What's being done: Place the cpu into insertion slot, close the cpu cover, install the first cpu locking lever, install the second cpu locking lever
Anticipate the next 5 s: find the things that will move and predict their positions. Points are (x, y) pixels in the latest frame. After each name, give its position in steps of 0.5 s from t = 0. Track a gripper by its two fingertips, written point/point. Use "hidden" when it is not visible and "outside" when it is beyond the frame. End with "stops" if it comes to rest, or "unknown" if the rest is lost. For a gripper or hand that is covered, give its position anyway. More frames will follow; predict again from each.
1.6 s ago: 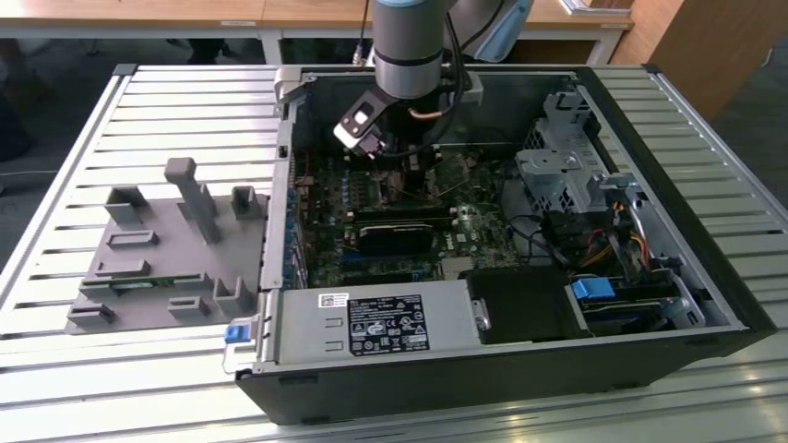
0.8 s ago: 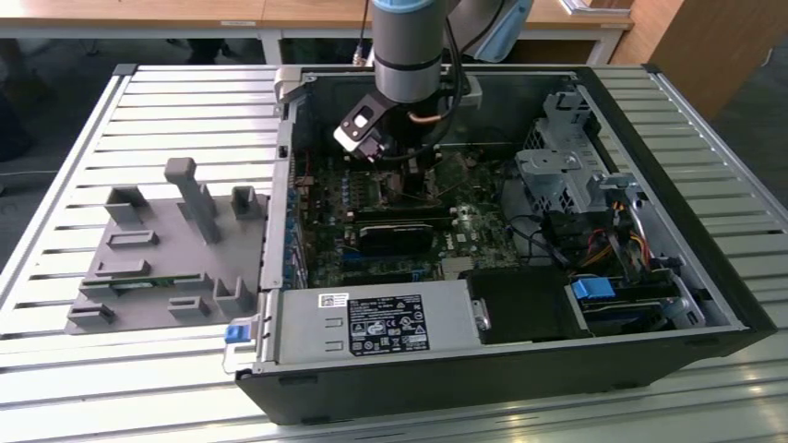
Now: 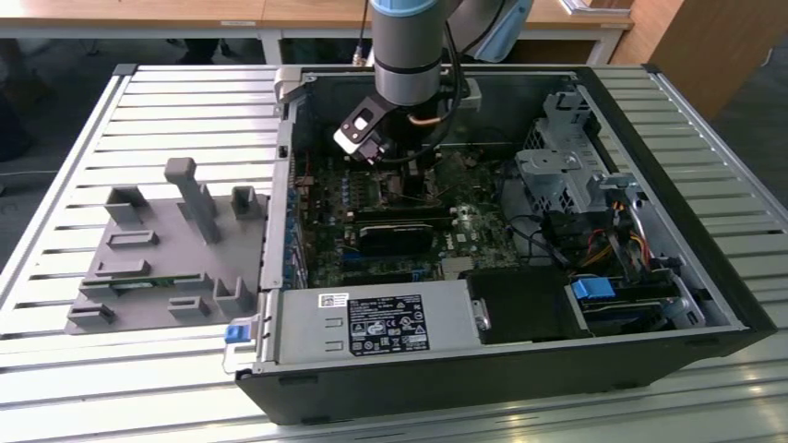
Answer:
gripper: (407, 204)/(404, 182) (407, 204)/(404, 182) (408, 204)/(404, 182) (408, 204)/(404, 182) (408, 205)/(404, 180) (408, 205)/(404, 180) (408, 203)/(404, 178) (408, 198)/(405, 177) (407, 191)/(406, 181) stops

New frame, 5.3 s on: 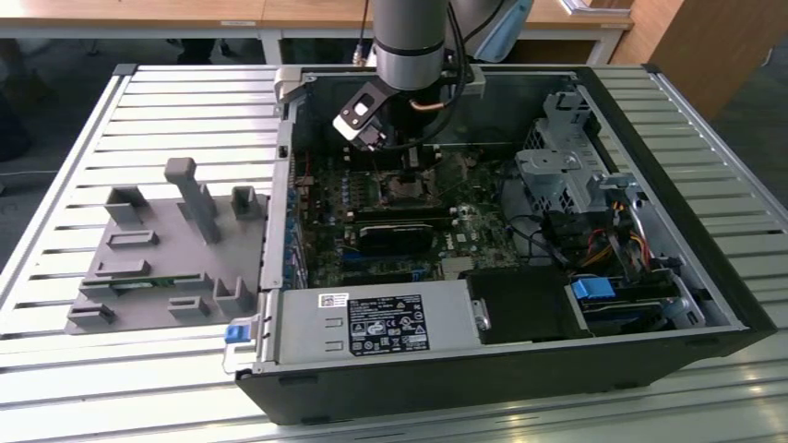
gripper: (406, 185)/(406, 184) (407, 183)/(407, 183) (407, 182)/(407, 182) (407, 181)/(407, 181) (407, 180)/(407, 179) (407, 177)/(407, 177) (407, 178)/(407, 178) (410, 180)/(409, 180) (411, 177)/(411, 177) (412, 168)/(412, 168) (416, 166)/(416, 166)

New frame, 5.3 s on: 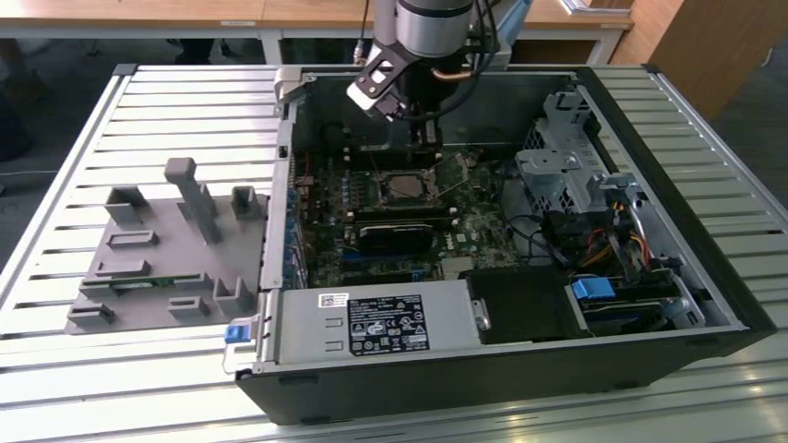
gripper: (417, 165)/(417, 164) (419, 163)/(419, 163) (423, 163)/(423, 163) (429, 163)/(429, 163) (432, 163)/(432, 162) (435, 163)/(435, 162) (437, 163)/(437, 162) (442, 163)/(442, 162) (445, 163)/(445, 162) stops

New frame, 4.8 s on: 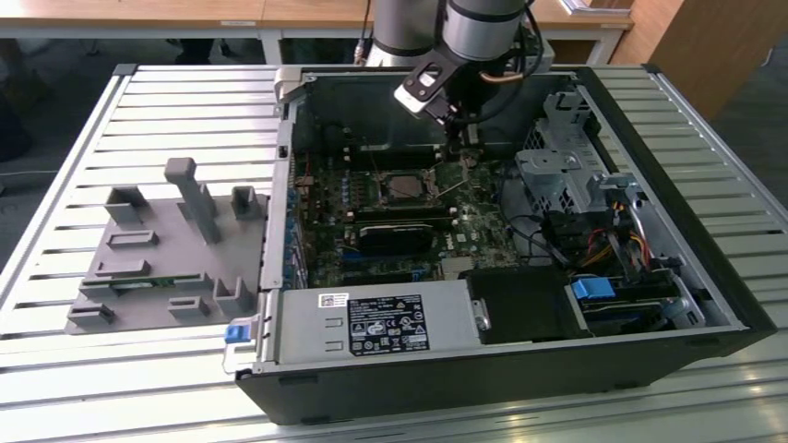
gripper: (450, 164)/(450, 164) (453, 166)/(453, 165) (457, 166)/(457, 165) (465, 166)/(465, 165) (469, 165)/(469, 165) (474, 165)/(474, 164) (478, 165)/(478, 164) (478, 166)/(478, 166) (477, 169)/(477, 168) (474, 170)/(474, 170) (466, 171)/(466, 170)

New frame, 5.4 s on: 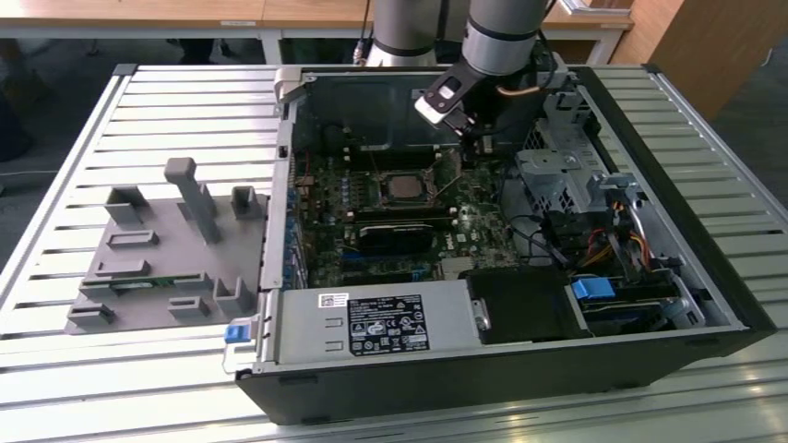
metal cpu locking lever: (449, 183) (448, 182) (446, 182) (441, 181) (438, 179) (433, 178) (429, 178) (425, 177) (421, 178) (417, 181) (414, 183)
gripper: (463, 171)/(463, 170) (462, 171)/(462, 171) (459, 171)/(459, 171) (454, 171)/(453, 171) (447, 171)/(447, 171) (442, 172)/(442, 171) (435, 172)/(434, 172) (429, 173)/(429, 173) (422, 175)/(422, 174) (415, 176)/(415, 176) (412, 180)/(411, 180)

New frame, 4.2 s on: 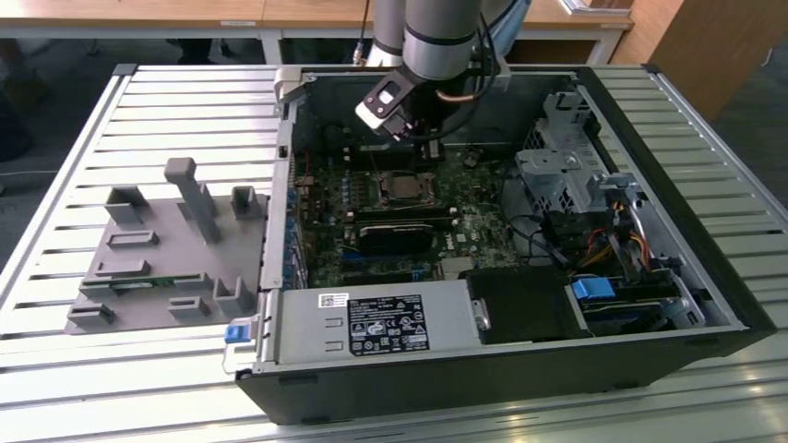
metal cpu locking lever: (419, 180) (416, 182) (413, 185) (410, 188) (408, 191) (407, 194) stops
gripper: (419, 175)/(419, 175) (413, 177)/(413, 177) (409, 182)/(409, 182) (399, 185)/(399, 184) (392, 186)/(392, 186) (391, 188)/(391, 188) (391, 189)/(391, 189) (391, 190)/(391, 190) (391, 191)/(391, 191) (392, 192)/(392, 191) (398, 191)/(398, 191)

